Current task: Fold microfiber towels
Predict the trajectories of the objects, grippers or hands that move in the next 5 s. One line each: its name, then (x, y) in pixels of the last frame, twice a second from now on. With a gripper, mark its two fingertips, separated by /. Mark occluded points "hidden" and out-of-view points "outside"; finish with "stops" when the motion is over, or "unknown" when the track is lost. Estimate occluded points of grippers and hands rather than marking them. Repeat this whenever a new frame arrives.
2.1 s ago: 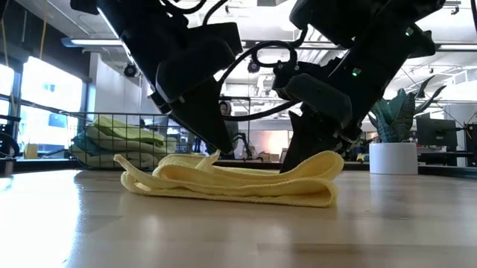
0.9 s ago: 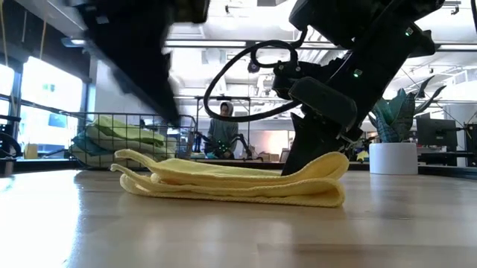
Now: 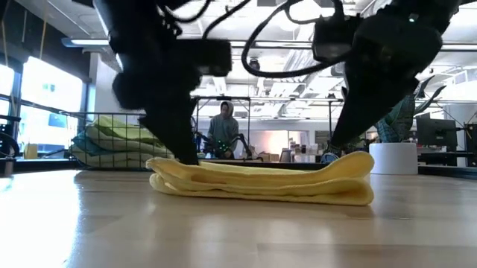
yellow microfiber towel: (263, 181) (263, 181) (263, 181) (263, 181) (263, 181) (263, 181) (248, 180) (223, 180) (208, 179) (214, 179) (228, 169)
robot's left gripper: (190, 157)/(191, 160) (141, 120)/(142, 119) (121, 132)/(125, 128) (161, 133)/(169, 121) (160, 124)/(168, 105) (154, 162)/(172, 135) (156, 181)/(181, 159) (143, 185)/(176, 163) (128, 171)/(160, 154) (158, 181)/(189, 160) (176, 175)/(184, 170)
robot's right gripper: (331, 145)/(333, 147) (364, 134)/(361, 130) (379, 125)/(379, 123) (437, 158)/(432, 159) (430, 151)/(424, 155) (429, 150)/(423, 154) (429, 150)/(423, 154) (428, 150)/(423, 154) stops

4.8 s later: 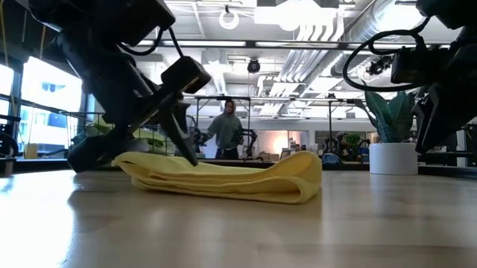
yellow microfiber towel: (224, 178) (234, 156) (245, 134) (243, 117) (190, 121) (136, 124) (132, 125) (128, 126) stops
robot's left gripper: (167, 179)/(192, 163) (204, 160)/(205, 159) (244, 98)/(244, 98) (238, 79)/(238, 79) (164, 92)/(164, 92) (123, 95)/(124, 95) (108, 103)/(108, 103) (108, 91)/(115, 94) (145, 50)/(150, 49) (132, 26)/(136, 22) (148, 31)/(148, 24)

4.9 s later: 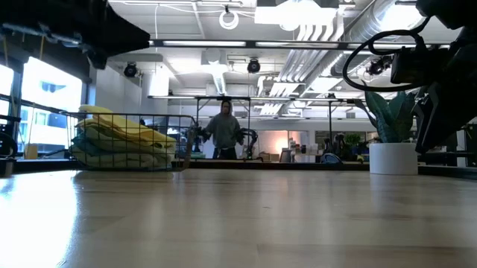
robot's left gripper: (149, 34)/(150, 28) (143, 53)/(143, 47) (143, 61)/(143, 56) (143, 60)/(143, 55) (136, 33)/(135, 26) (129, 29)/(130, 22) (116, 24)/(118, 18) (111, 24)/(113, 18) stops
robot's right gripper: (426, 147)/(420, 152) (426, 147)/(420, 152) (426, 147)/(420, 152) (426, 147)/(420, 152) (423, 138)/(417, 144) (415, 77)/(409, 91) (417, 48)/(409, 66) (420, 30)/(411, 49) (426, 11)/(415, 32) (391, 11)/(384, 24) (392, 12)/(384, 20)

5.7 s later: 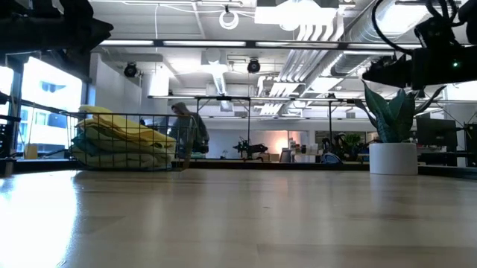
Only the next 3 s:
robot's right gripper: (362, 77)/(363, 78) (363, 85)/(368, 85) stops

